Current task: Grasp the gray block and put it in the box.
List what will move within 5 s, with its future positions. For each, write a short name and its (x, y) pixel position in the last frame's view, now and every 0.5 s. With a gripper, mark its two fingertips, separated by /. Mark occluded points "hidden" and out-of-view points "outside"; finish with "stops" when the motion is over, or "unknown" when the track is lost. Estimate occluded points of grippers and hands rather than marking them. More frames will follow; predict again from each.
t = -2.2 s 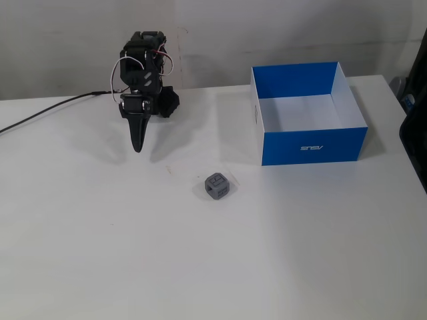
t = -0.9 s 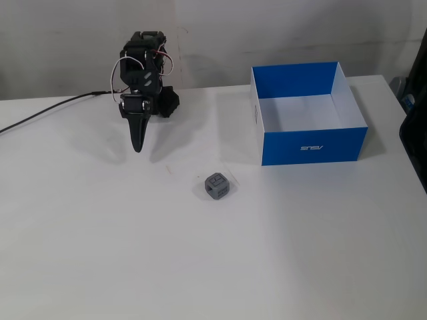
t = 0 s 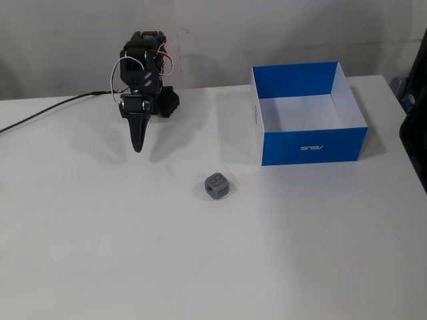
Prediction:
black robot gripper: (138, 149)/(138, 152) (141, 149)/(141, 152) (147, 149)/(147, 152) (156, 141)/(157, 144) (164, 137)/(165, 140) (177, 144)/(185, 150) (190, 150)/(204, 159) (201, 156)/(220, 168) (206, 162)/(227, 176) (210, 168)/(234, 183) (211, 174)/(231, 188)

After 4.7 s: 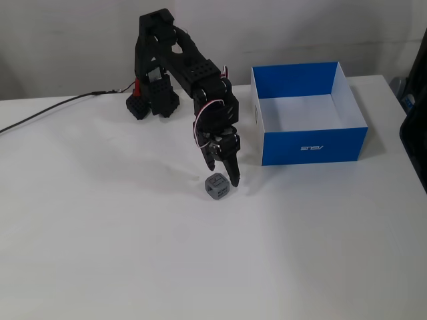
gray block: (217, 186) (215, 185) (214, 183) (215, 175) (244, 149) (277, 113) (288, 80) (293, 65) (301, 105) (306, 137) (306, 137)
black robot gripper: (212, 170)/(236, 186) (210, 176)/(228, 190) (208, 180)/(222, 191) (209, 173)/(224, 184) (235, 146)/(254, 155) (266, 112)/(288, 119) (277, 82)/(299, 83) (282, 63)/(305, 57) (285, 67)/(315, 58) (288, 71)/(323, 59) (280, 83)/(287, 82)

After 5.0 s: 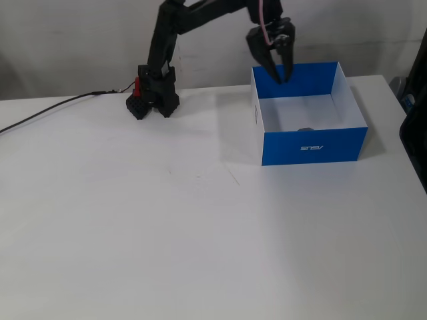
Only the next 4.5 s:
black robot gripper: (280, 83)/(287, 82) (225, 109)/(230, 110) (159, 137)/(161, 139) (135, 140)/(135, 143) (135, 149)/(134, 151) (142, 150)/(142, 153) stops

